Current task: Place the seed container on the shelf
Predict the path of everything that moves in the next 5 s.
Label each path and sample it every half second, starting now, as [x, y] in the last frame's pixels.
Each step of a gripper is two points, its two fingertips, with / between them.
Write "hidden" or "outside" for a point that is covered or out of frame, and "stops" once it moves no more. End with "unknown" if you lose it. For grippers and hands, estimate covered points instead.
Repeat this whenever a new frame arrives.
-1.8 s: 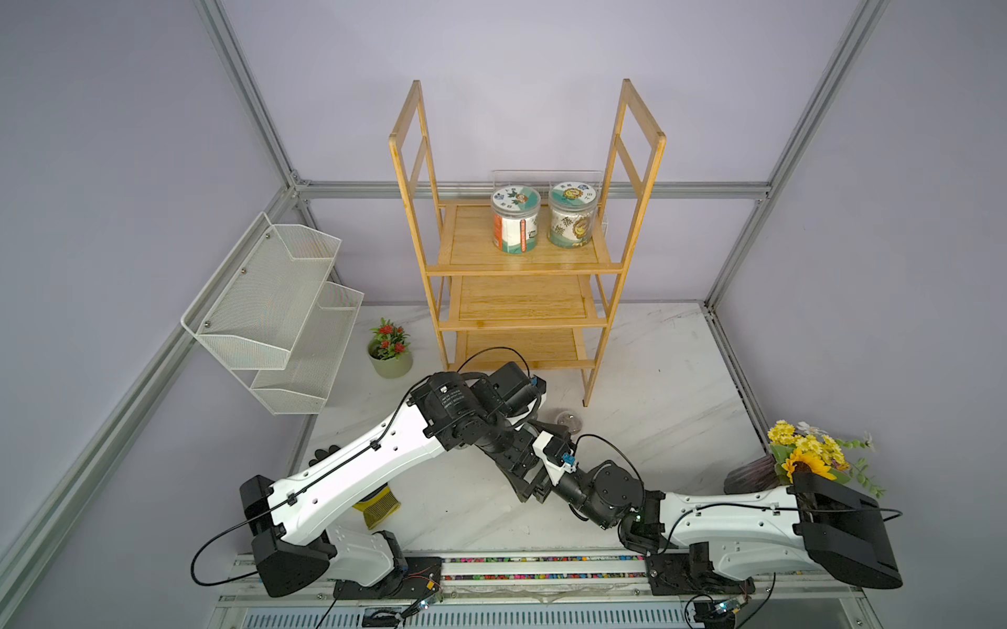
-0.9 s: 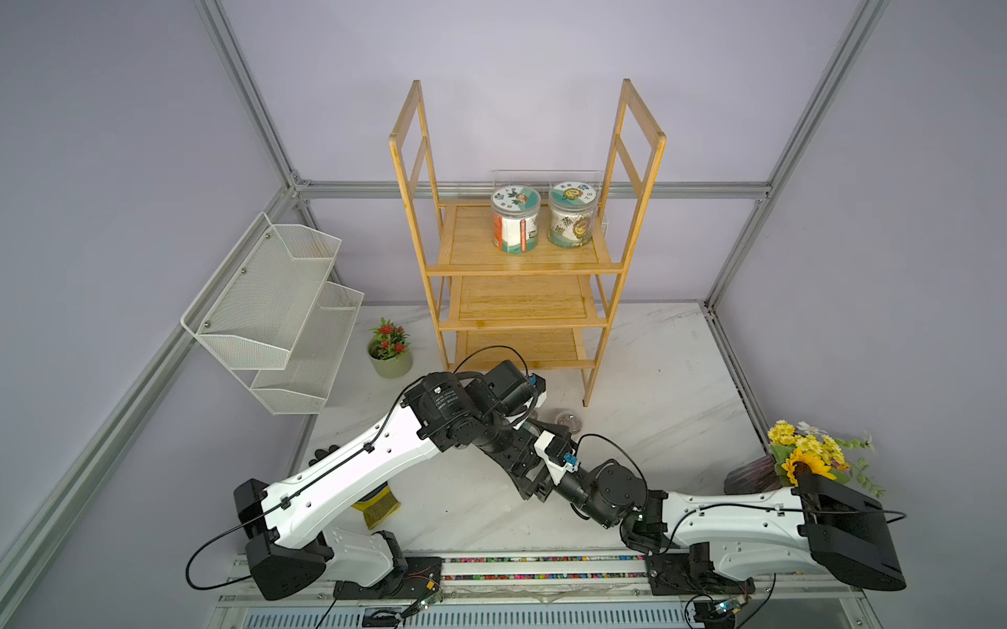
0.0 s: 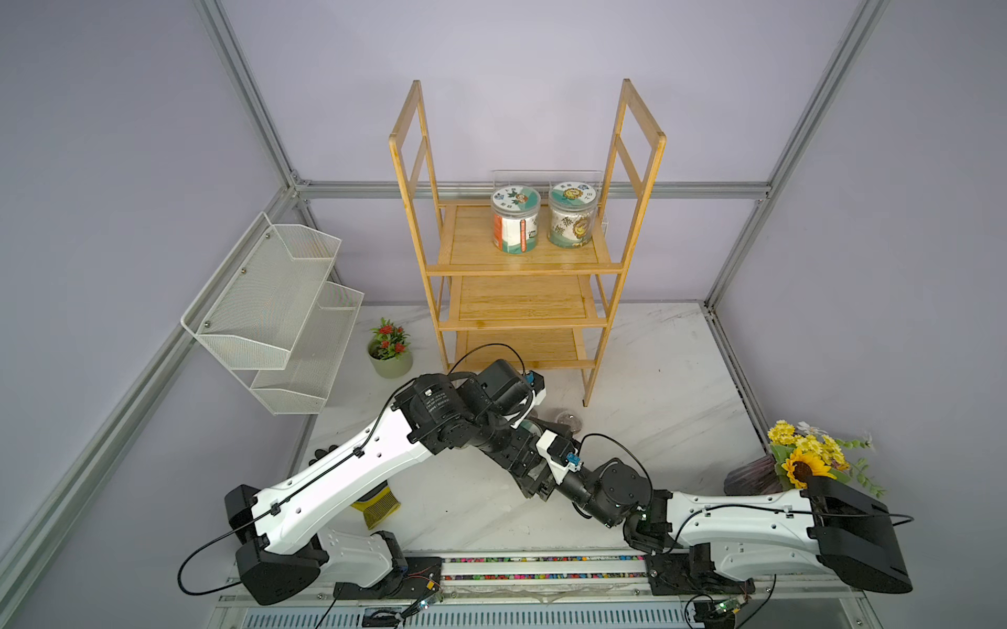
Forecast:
seed jar with pink flower label: hidden hidden [537, 467] [537, 467] [537, 467] [536, 465] [533, 461] [521, 436] [500, 401] [489, 357] [478, 296]
left gripper: [546, 451]/[527, 476] [545, 449]/[527, 475] [544, 446]/[527, 473] [544, 440]/[529, 453] [542, 433]/[529, 432] [533, 428]/[519, 425] [500, 406]/[485, 403] [448, 388]/[434, 392] [432, 384]/[418, 390] [422, 381]/[407, 388] [421, 381]/[405, 388]
right gripper: [507, 469]/[535, 420] [509, 470]/[535, 420] [511, 470]/[535, 420] [513, 471]/[537, 422] [514, 472]/[538, 426] [514, 473]/[538, 428] [511, 472]/[538, 429] [494, 450]/[524, 401] [469, 414]/[504, 363] [454, 366]/[496, 320] [442, 299]/[491, 263]

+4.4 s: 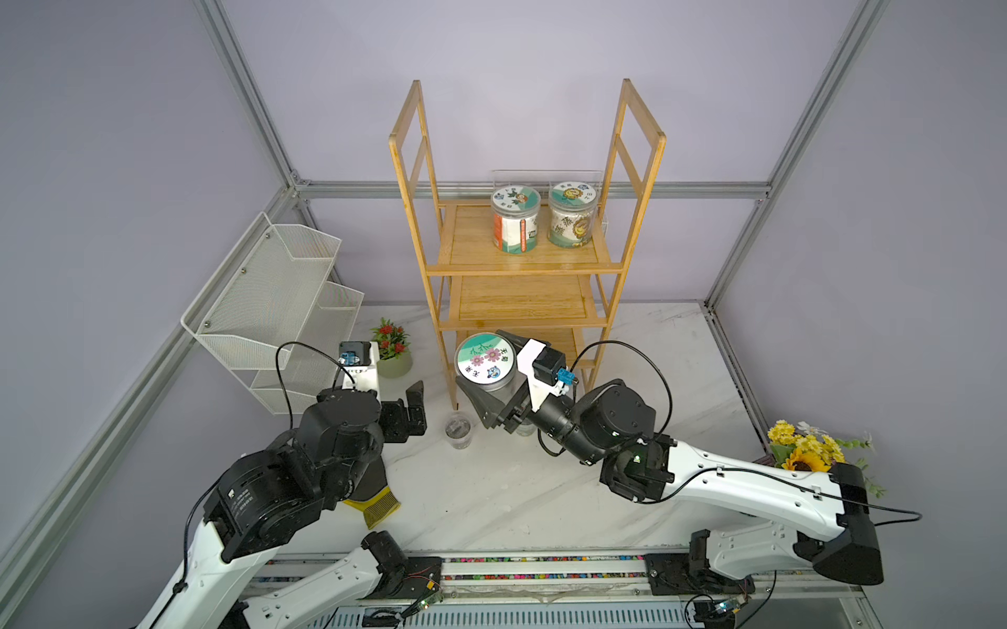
seed jar with pink flower label: [491, 370] [480, 309] [470, 261] [463, 232] [461, 220] stops
right gripper: [456, 379]/[497, 332] [444, 312]/[492, 275] [434, 259]/[488, 232] [426, 225]/[484, 209] [426, 209]/[484, 202] [428, 203]/[485, 201] [424, 206]/[482, 204] [423, 209]/[480, 208] [430, 203]/[485, 204] stops

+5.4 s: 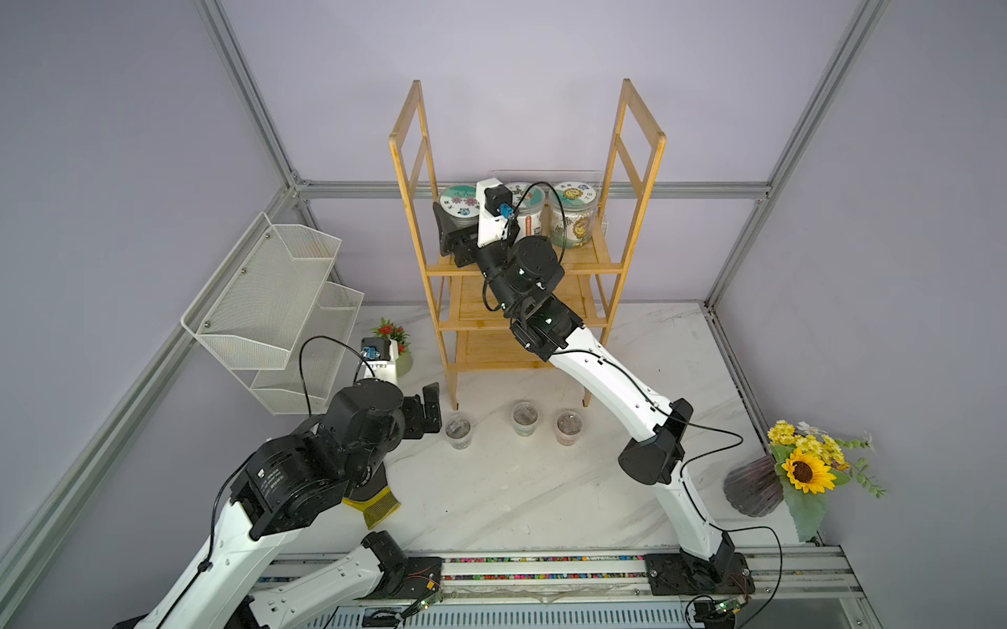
left gripper: [439, 382]/[425, 387] [439, 382]/[425, 387] [438, 382]/[424, 387] [437, 382]/[423, 387] [437, 382]/[423, 387] [438, 379]/[424, 384] [448, 355]/[431, 361] [465, 311]/[449, 316] [458, 313]/[440, 320] [409, 325]/[390, 337] [403, 337]/[383, 349]
right gripper: [433, 201]/[488, 203] [433, 201]/[488, 203] [430, 202]/[490, 202] [426, 203]/[493, 201] [417, 209]/[493, 198] [431, 215]/[502, 198] [481, 216]/[544, 188] [552, 246]/[620, 219] [557, 256]/[622, 228] [488, 243]/[545, 211] [463, 238]/[520, 212]

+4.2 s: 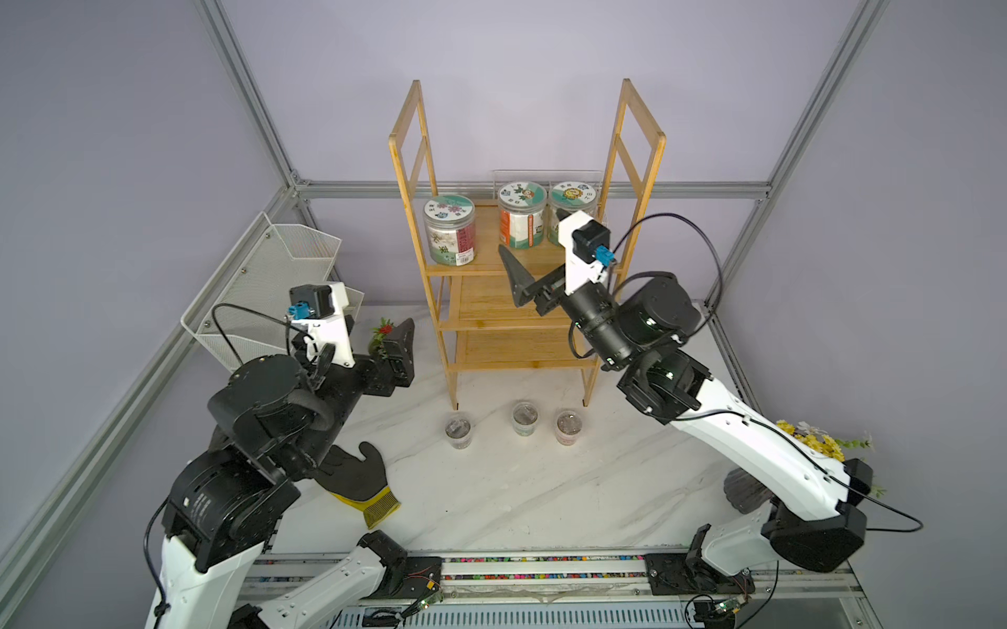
seed jar with pink flower label: [450, 230] [450, 230] [450, 230] [450, 230] [455, 224] [456, 221] [459, 220] [464, 219] stops
left gripper: [412, 319]/[393, 330] [406, 331]/[387, 343] [400, 342]/[380, 355] [393, 354]/[373, 368] [395, 354]/[374, 368] [397, 354]/[376, 367] [399, 353]/[379, 366] stops
right gripper: [500, 245]/[559, 211] [476, 241]/[533, 212] [452, 236]/[508, 213] [428, 231]/[483, 214] [433, 225]/[484, 213] [434, 221]/[484, 211] [437, 218]/[486, 209] [443, 215]/[491, 207] [444, 214]/[493, 206] [444, 213]/[496, 205] [446, 214]/[502, 203]

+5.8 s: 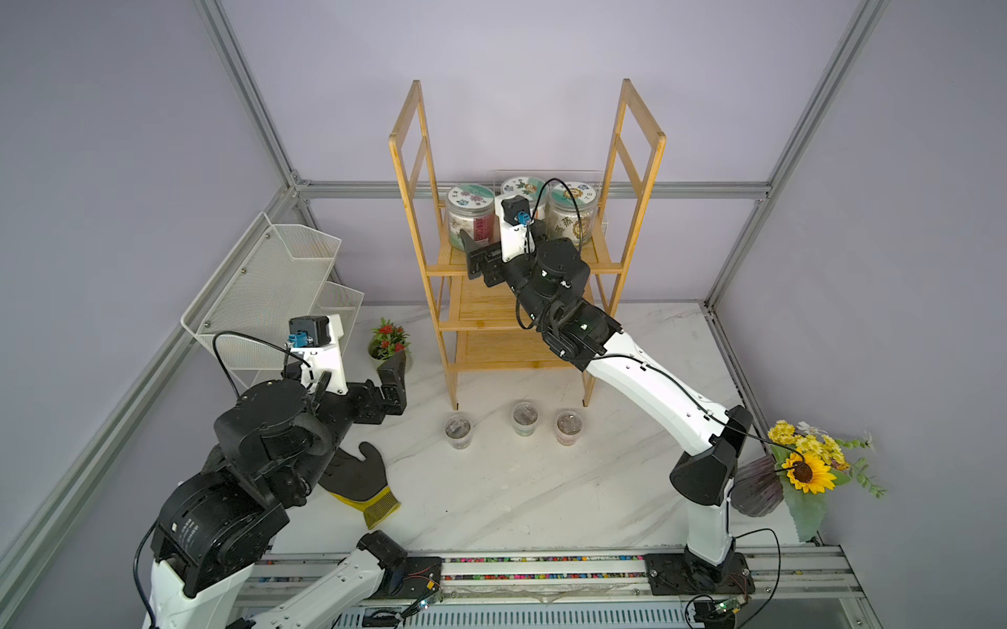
left gripper: [404, 352]/[384, 365] [406, 352]/[384, 365] [404, 355]/[382, 367] [401, 355]/[379, 368] [400, 355]/[378, 368] [400, 355]/[378, 368] [401, 356]/[379, 368] [403, 356]/[381, 369] [406, 358]/[384, 371] [423, 381]/[404, 388] [441, 404]/[425, 405]
right gripper: [459, 230]/[518, 214] [471, 241]/[528, 224] [457, 228]/[512, 217] [449, 228]/[500, 218] [453, 221]/[502, 214] [455, 219]/[504, 212] [468, 245]/[520, 235] [484, 276]/[538, 260] [501, 308]/[557, 288] [535, 357]/[584, 336] [568, 405]/[612, 384]

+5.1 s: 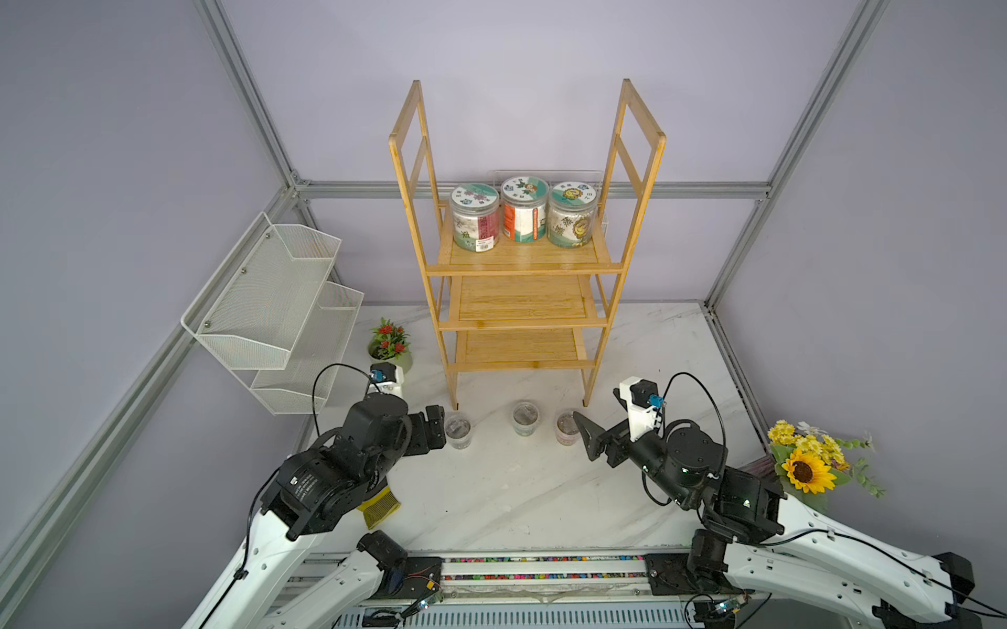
left gripper: [444, 407]/[428, 407] [461, 414]/[445, 414] [478, 421]/[462, 421] [487, 423]/[472, 423] stops
right gripper: [573, 412]/[615, 390] [577, 415]/[619, 399] [581, 418]/[622, 408] [583, 422]/[624, 415] [581, 425]/[622, 417] [577, 426]/[618, 417] [576, 426]/[618, 416] [576, 425]/[617, 415] [570, 430]/[610, 417] [557, 444]/[595, 422] [543, 459]/[579, 426]

